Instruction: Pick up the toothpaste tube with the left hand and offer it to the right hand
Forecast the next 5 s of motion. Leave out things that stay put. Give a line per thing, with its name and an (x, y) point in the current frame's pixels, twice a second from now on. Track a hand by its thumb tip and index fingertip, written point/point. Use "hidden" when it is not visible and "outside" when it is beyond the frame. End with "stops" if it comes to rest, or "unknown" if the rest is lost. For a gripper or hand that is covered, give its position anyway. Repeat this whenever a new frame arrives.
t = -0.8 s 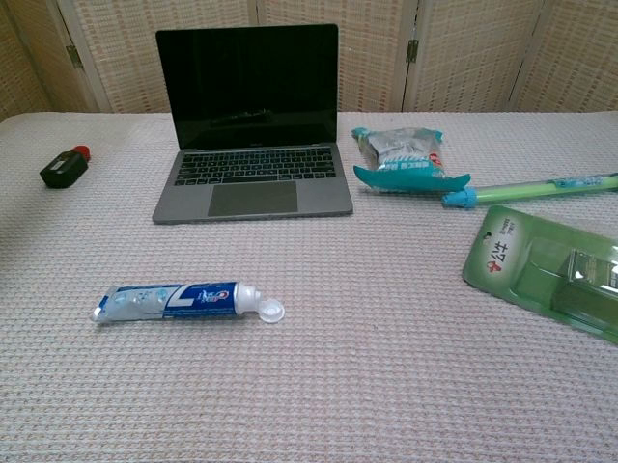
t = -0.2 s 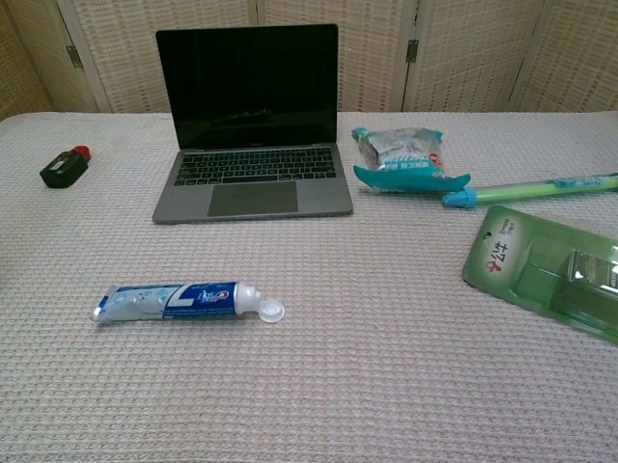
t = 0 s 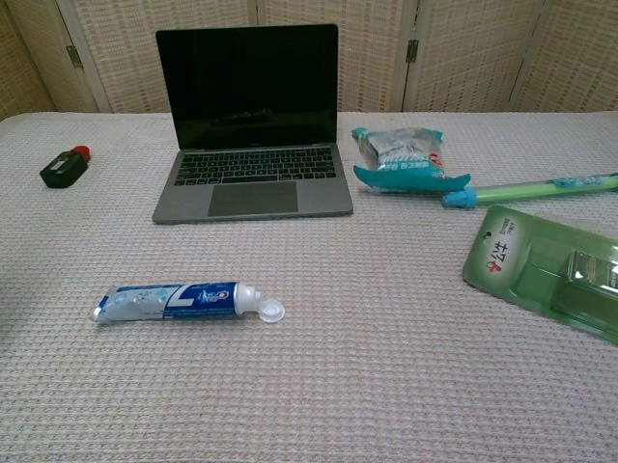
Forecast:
blue and white toothpaste tube: (182, 302) (182, 302) (182, 302) (184, 302) (177, 284) (186, 254) (267, 179) (312, 168) (306, 159) (284, 113) (294, 83)
left robot hand: outside (81, 310)/(141, 236) (141, 333)/(182, 280) (167, 314)/(193, 284) (163, 296)/(182, 265) (172, 266)/(186, 233) (237, 198)/(256, 153) (279, 188)/(304, 138) (277, 180)/(299, 129) (258, 140)/(272, 85) (267, 117)/(280, 59)
right robot hand: outside outside outside outside outside outside outside (493, 132)/(603, 17) (462, 120)/(588, 0) (467, 83)/(576, 0) (416, 45)/(512, 0)

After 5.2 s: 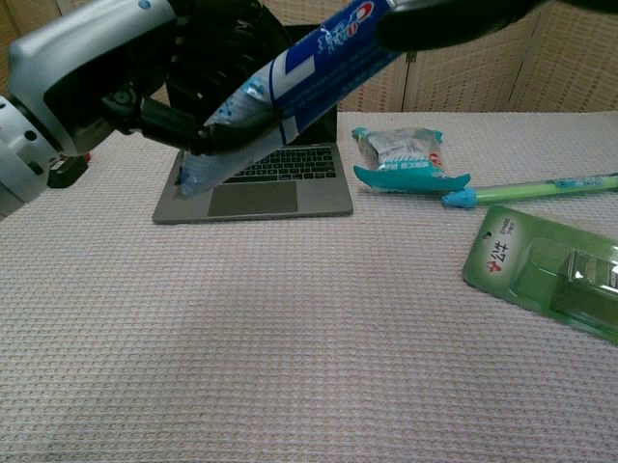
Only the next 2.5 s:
blue and white toothpaste tube: (307, 79) (305, 74) (310, 101) (270, 135) (196, 208) (154, 242)
left robot hand: (279, 115)/(294, 56) (278, 110)/(291, 51) (279, 113)/(295, 65) (249, 144)/(259, 102) (187, 214)/(194, 186) (149, 248)/(160, 225)
right robot hand: (379, 34)/(473, 0) (320, 43)/(420, 0) (291, 73)/(386, 27) (370, 35)/(457, 9) (503, 13)/(571, 0) (551, 32)/(616, 0)

